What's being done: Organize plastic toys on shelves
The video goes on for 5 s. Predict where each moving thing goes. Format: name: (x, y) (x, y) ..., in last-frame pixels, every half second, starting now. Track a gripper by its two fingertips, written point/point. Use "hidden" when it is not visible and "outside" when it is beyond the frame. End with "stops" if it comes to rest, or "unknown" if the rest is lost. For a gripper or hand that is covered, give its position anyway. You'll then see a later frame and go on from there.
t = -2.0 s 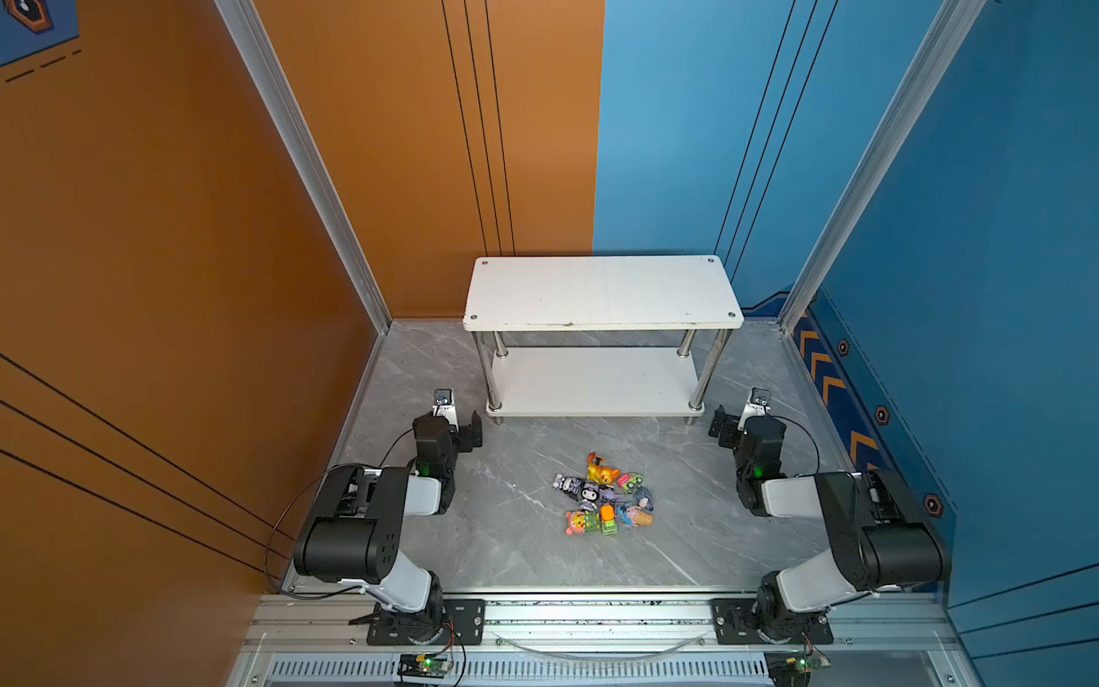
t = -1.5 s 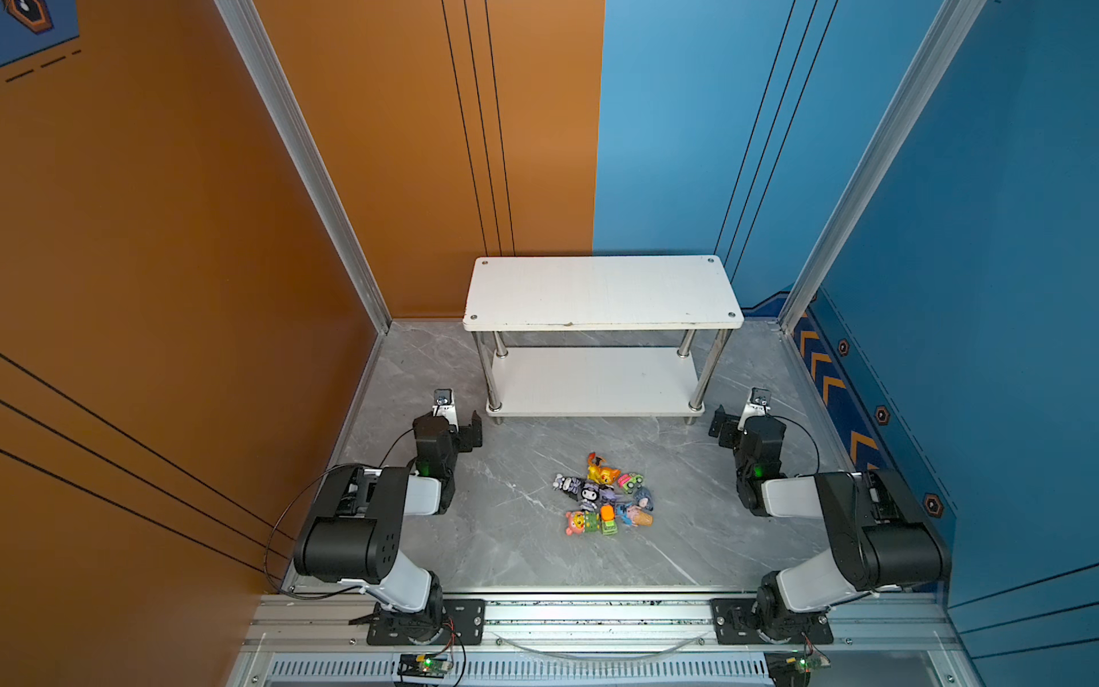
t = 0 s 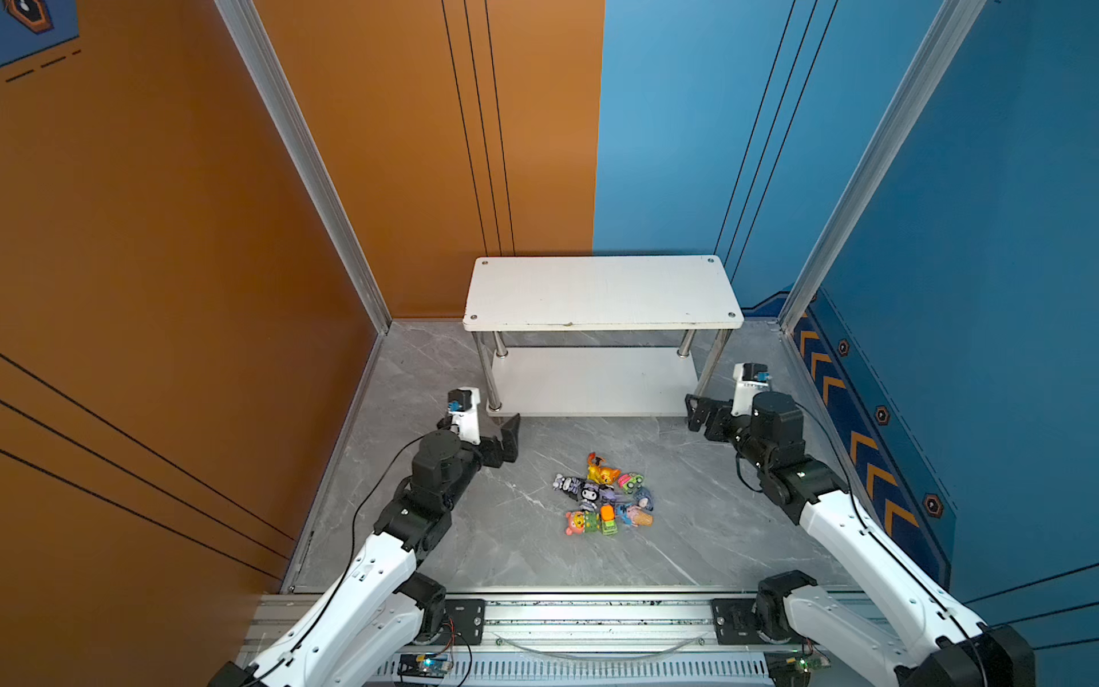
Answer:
robot's left gripper: (478, 412)/(521, 419) (580, 449)/(614, 480) (583, 434)/(606, 455) (586, 445)/(605, 466) (553, 458)/(571, 494) (558, 449)/(565, 490) (566, 467)/(568, 506) (573, 464)/(574, 498) stops
robot's right gripper: (687, 398)/(727, 403) (679, 423)/(721, 423) (679, 432)/(721, 431) stops

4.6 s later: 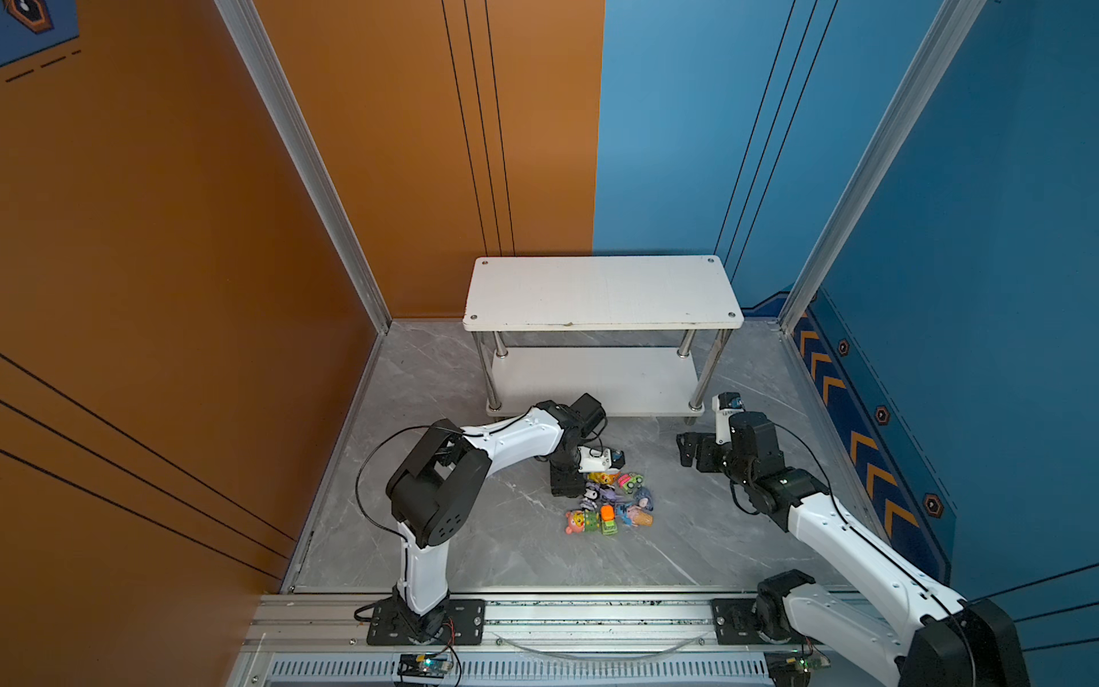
black and white Kuromi figurine: hidden hidden hidden hidden hidden (567, 477) (567, 472) hidden hidden hidden (529, 376)
robot's left gripper: (572, 465)/(573, 496) (567, 471)/(568, 497) (567, 467)/(568, 493) (564, 468)/(564, 492) (568, 468)/(568, 488) (568, 469)/(568, 485) (565, 439)/(569, 456) (554, 398)/(566, 412) (549, 373)/(565, 379) (527, 376)/(543, 376) (523, 377)/(539, 377)

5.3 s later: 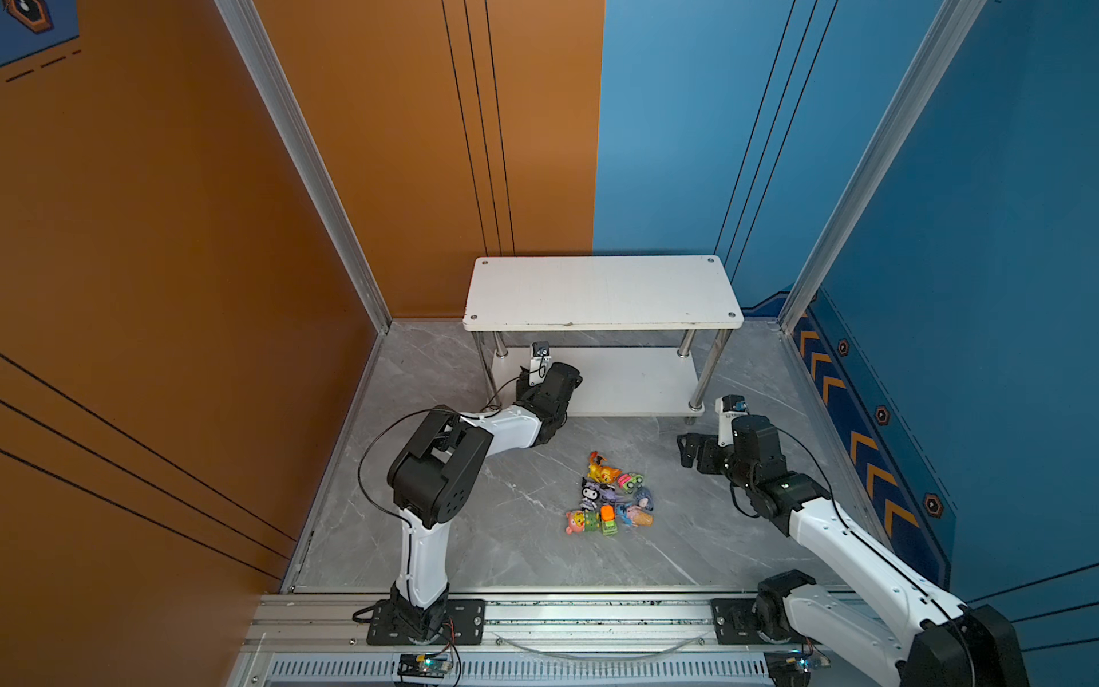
robot's left gripper: (522, 374)/(538, 373) (523, 371)/(541, 370) (517, 373)/(556, 373) (525, 374)/(567, 376) (530, 396)/(574, 409) (539, 437)/(572, 457) (555, 480)/(586, 498) (577, 473)/(606, 492) (570, 480)/(595, 498) (579, 483)/(600, 498) (581, 487)/(599, 500)

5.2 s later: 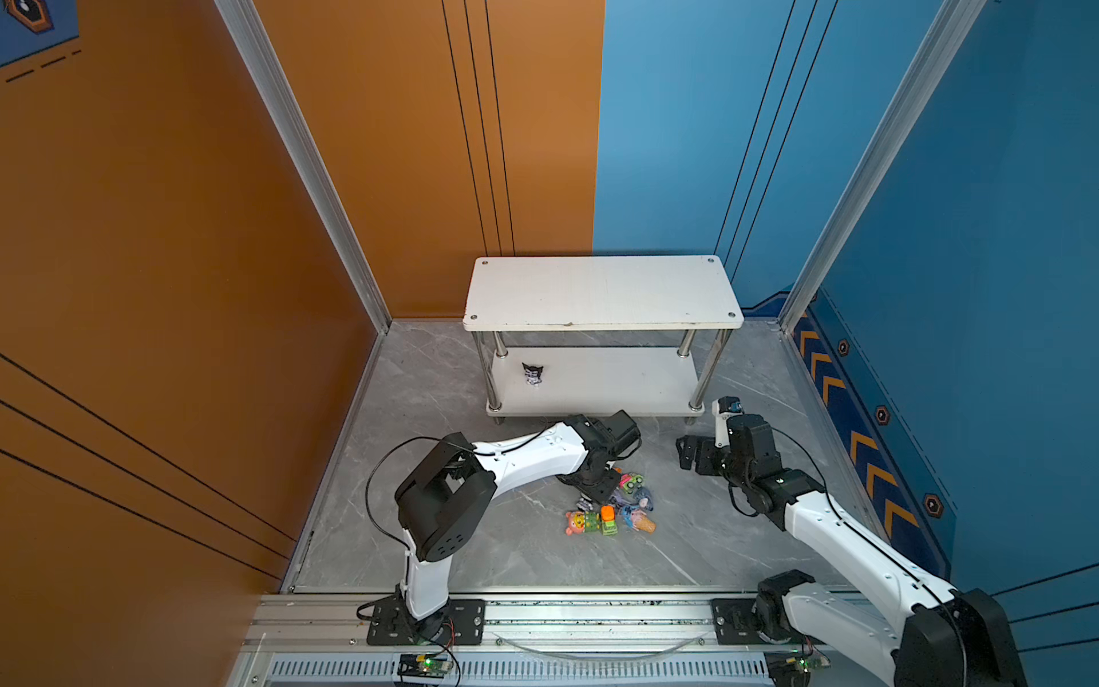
black and white Kuromi figurine: (587, 498) (587, 498) (586, 498) (586, 498) (586, 496) hidden hidden hidden (567, 378) stops
robot's left gripper: (583, 480)/(604, 495) (575, 492)/(595, 508) (579, 487)/(597, 502) (579, 491)/(594, 503) (579, 491)/(593, 502) (573, 435)/(588, 445) (570, 405)/(586, 411) (570, 385)/(587, 389) (560, 379)/(576, 381) stops

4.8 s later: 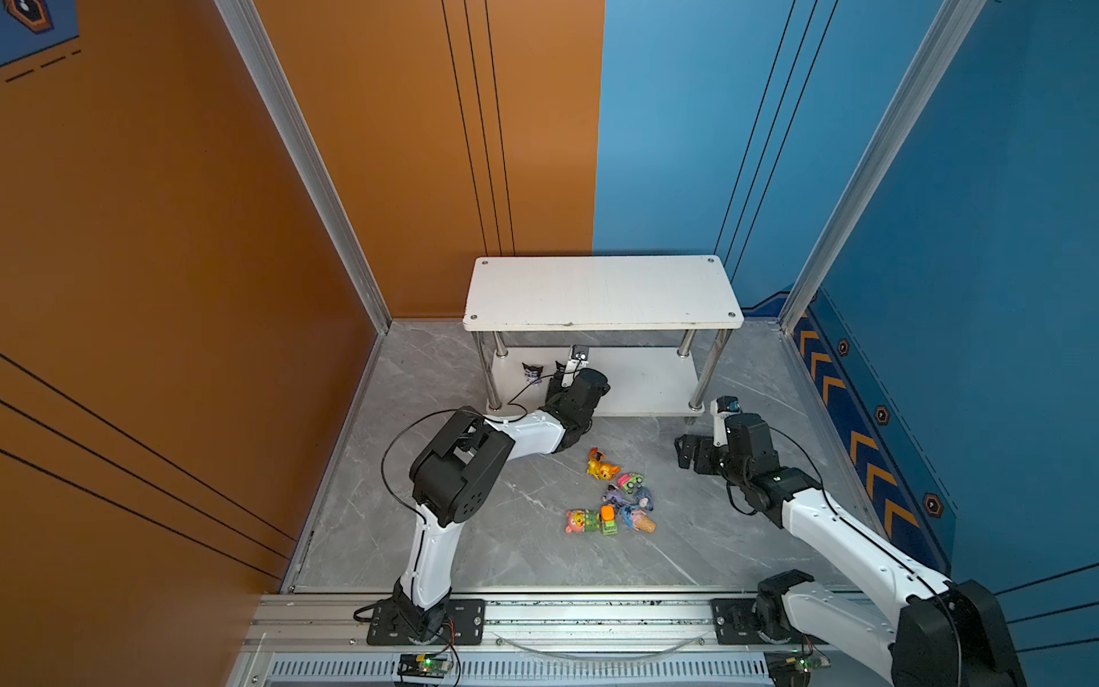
robot's left gripper: (558, 372)/(573, 374) (555, 373)/(579, 377) (551, 377)/(589, 384) (557, 363)/(599, 371) (574, 360)/(618, 375) (577, 414)/(613, 440) (500, 453)/(540, 467) (487, 462)/(527, 472) stops
robot's right gripper: (676, 442)/(716, 445) (676, 443)/(716, 446) (676, 444)/(716, 447) (677, 443)/(716, 446) (677, 443)/(717, 446) (677, 443)/(716, 446) (635, 453)/(663, 444) (606, 491)/(627, 480) (611, 495)/(624, 488) (609, 490)/(614, 487) (610, 487)/(611, 487)

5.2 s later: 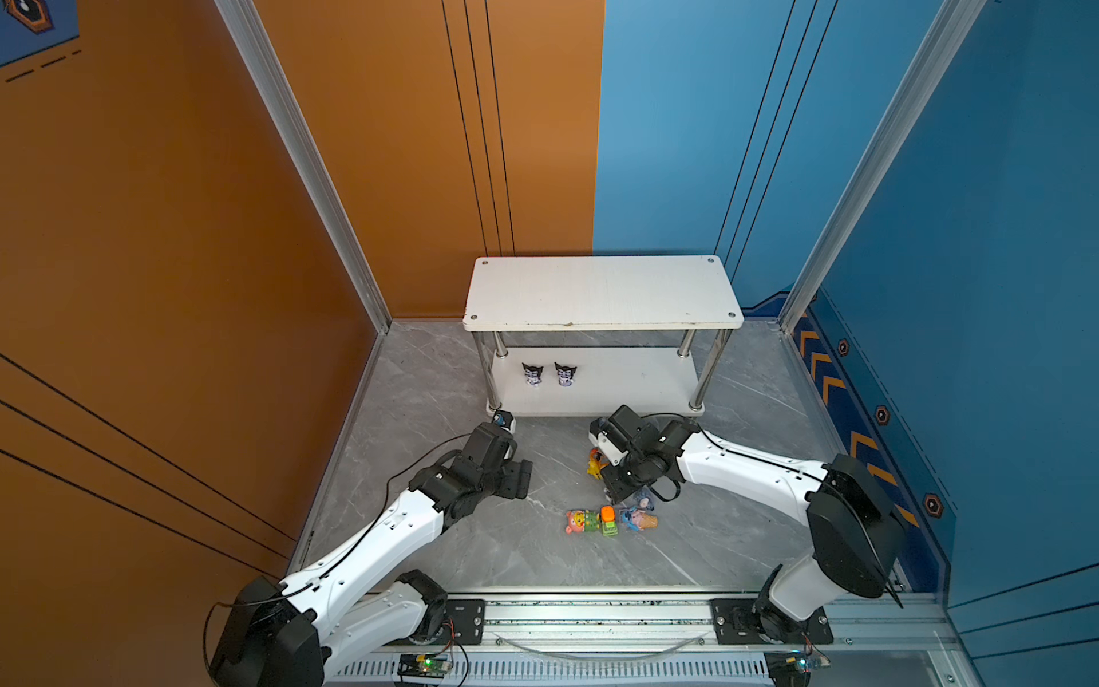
small purple figurine: (618, 496) (627, 464) (641, 435) (656, 453) (683, 491) (685, 493) (688, 494) (690, 495) hidden hidden hidden
robot's left gripper: (490, 461)/(529, 470) (516, 462)/(549, 473) (529, 460)/(560, 472) (534, 458)/(563, 470) (539, 460)/(567, 474) (552, 462)/(579, 480) (588, 462)/(612, 488) (607, 463)/(630, 493) (604, 462)/(627, 492) stops
robot's right gripper: (611, 484)/(612, 483) (625, 459)/(625, 458) (633, 417)/(634, 417) (671, 448)/(672, 448) (682, 479)/(683, 479) (674, 482)/(683, 478) (680, 465)/(697, 462) (686, 501)/(712, 503) (684, 502)/(710, 505) (682, 500)/(698, 502) (678, 485)/(691, 484)

